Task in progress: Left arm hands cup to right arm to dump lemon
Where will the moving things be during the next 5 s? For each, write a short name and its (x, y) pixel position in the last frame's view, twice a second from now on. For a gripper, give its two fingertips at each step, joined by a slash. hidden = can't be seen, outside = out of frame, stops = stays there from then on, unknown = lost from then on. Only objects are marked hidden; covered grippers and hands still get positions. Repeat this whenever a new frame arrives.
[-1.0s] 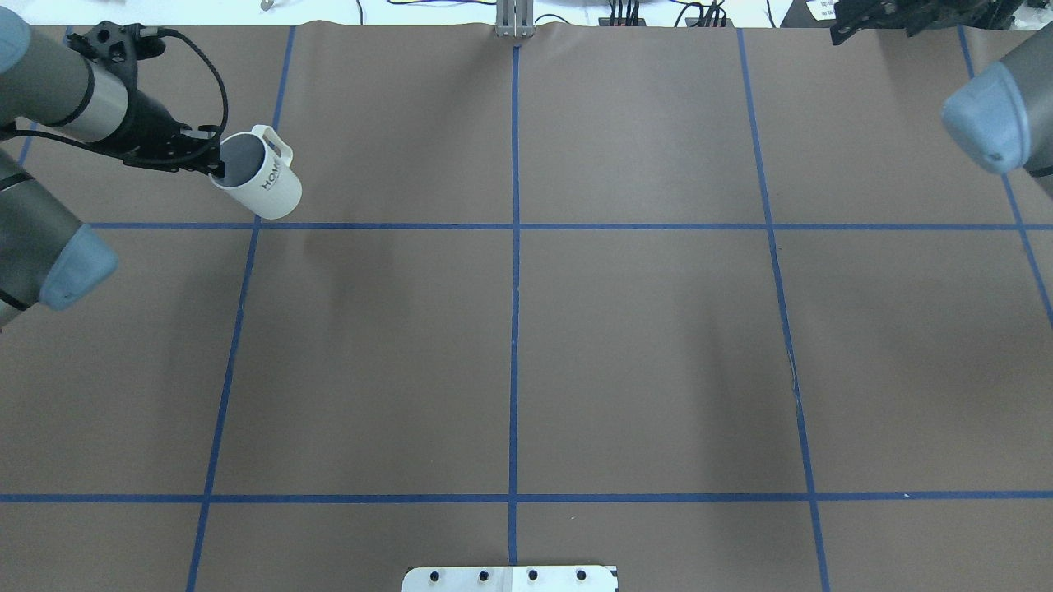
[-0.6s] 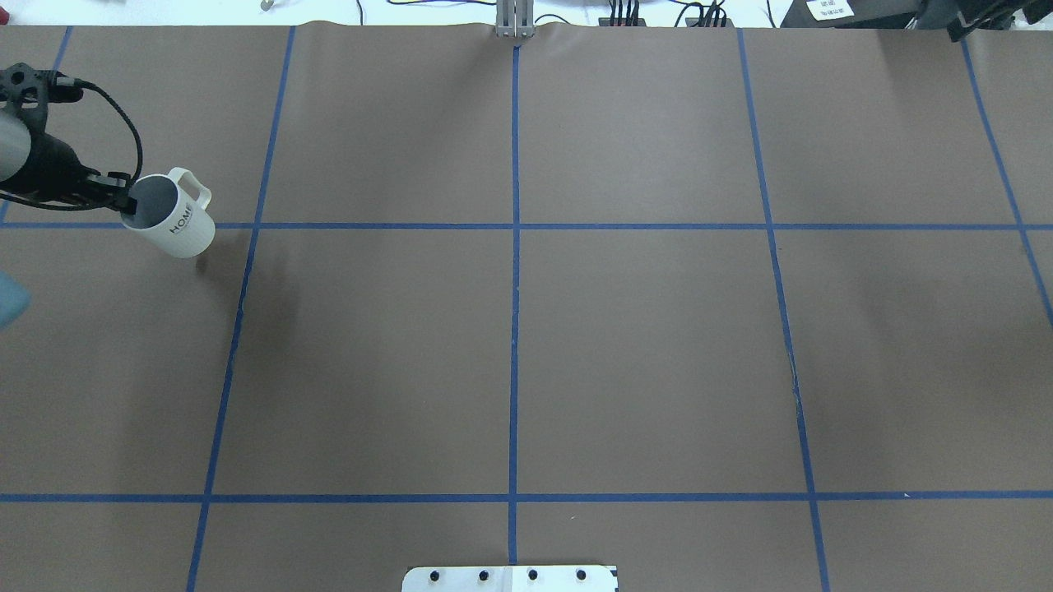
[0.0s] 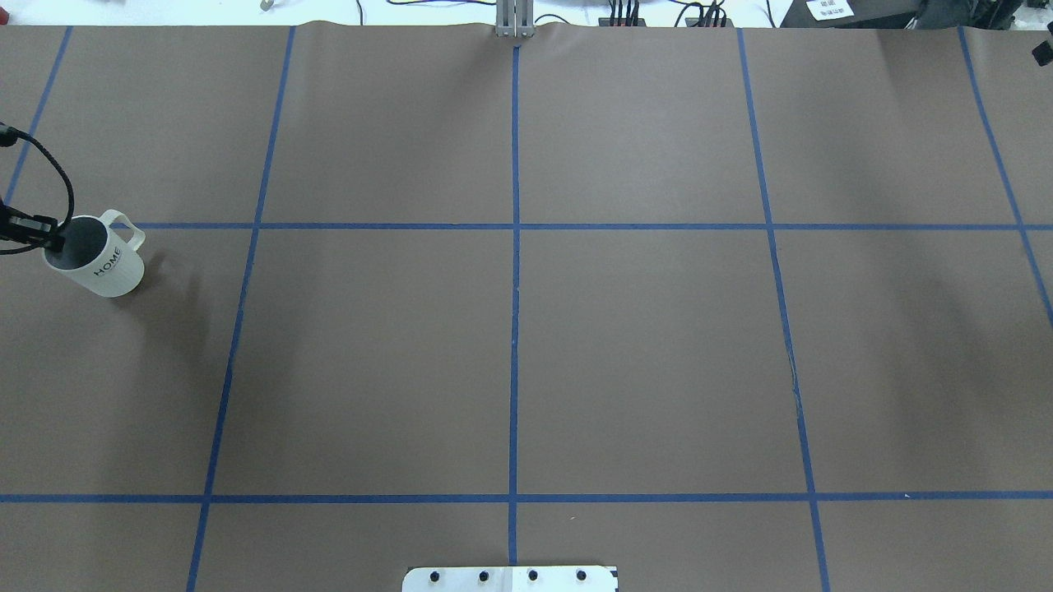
robot's left gripper: (59, 243)/(61, 244) (31, 245)/(66, 250) outside outside outside outside outside stops
robot's right gripper: (1037, 61)/outside (1051, 93)/outside outside outside outside outside stops

